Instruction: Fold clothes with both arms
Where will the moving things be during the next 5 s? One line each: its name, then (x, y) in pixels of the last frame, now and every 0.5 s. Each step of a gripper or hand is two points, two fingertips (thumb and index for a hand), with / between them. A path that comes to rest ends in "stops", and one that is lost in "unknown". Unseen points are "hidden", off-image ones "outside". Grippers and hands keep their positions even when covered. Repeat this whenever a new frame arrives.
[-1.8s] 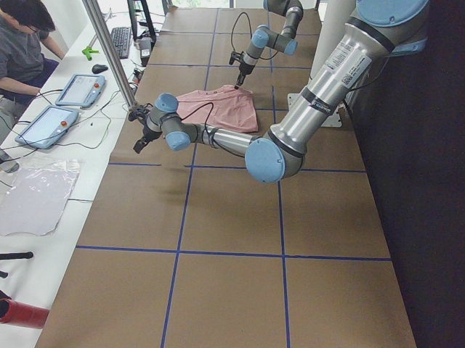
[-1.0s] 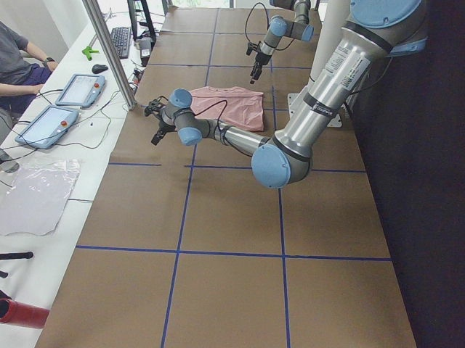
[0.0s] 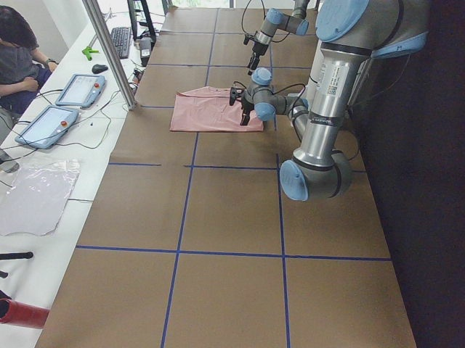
human hand on the left: (34, 80)/(38, 86) (42, 79)/(45, 83) (43, 84)/(46, 87) (40, 85)/(44, 88) (38, 80)/(43, 84) (40, 80)/(44, 84) (43, 82)/(46, 85) stops
robot's left gripper: (244, 125)/(245, 111) (258, 130)/(258, 118) (259, 131)/(259, 121) (259, 127)/(259, 126) stops
robot's right gripper: (249, 76)/(249, 70) (249, 76)/(249, 70) (249, 76)/(249, 70) (249, 76)/(249, 70) (249, 76)/(249, 70) (249, 76)/(249, 70) (247, 84)/(248, 77) (248, 92)/(249, 86) (251, 96)/(252, 90) (253, 97)/(254, 91) (255, 97)/(256, 92)

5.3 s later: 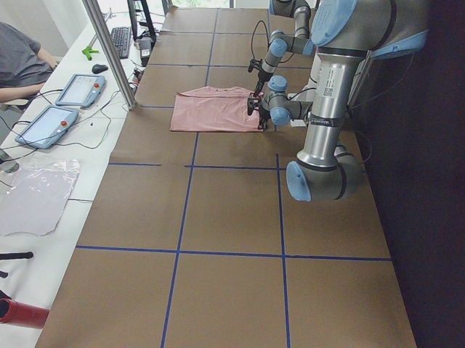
pink shirt: (217, 109) (217, 109) (217, 109) (225, 109) (235, 108) (243, 108) (239, 111) (236, 113) stops
robot's left gripper: (259, 129)/(259, 129) (259, 129)/(259, 129) (259, 129)/(259, 128) (260, 124)/(260, 123) (272, 101)/(272, 101) (272, 94)/(272, 94) (248, 103)/(248, 103) (232, 113)/(232, 113) (208, 127)/(209, 124) (197, 129)/(203, 117) (193, 125)/(202, 112)
robot's right gripper: (255, 97)/(256, 93) (255, 97)/(256, 93) (255, 95)/(255, 95) (257, 87)/(257, 87) (262, 71)/(262, 71) (265, 67)/(265, 67) (251, 72)/(251, 72) (231, 84)/(231, 84) (215, 94)/(216, 91) (203, 88)/(206, 78) (199, 63)/(201, 53)

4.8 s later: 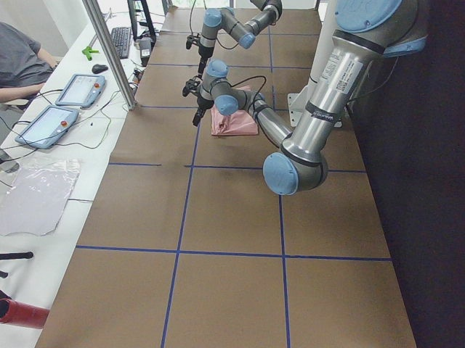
robot's left gripper: (196, 125)/(203, 113) (183, 130)/(195, 118) (167, 184)/(182, 169) (185, 242)/(193, 218) (204, 252)/(208, 225) (206, 252)/(210, 225) (207, 254)/(210, 228) (209, 256)/(212, 229) stops
robot's right gripper: (201, 79)/(204, 69) (199, 42)/(199, 33) (210, 16)/(210, 8) (225, 10)/(227, 3) (233, 8)/(235, 2) (234, 6)/outside (234, 6)/outside (235, 6)/outside (237, 8)/(239, 2) stops

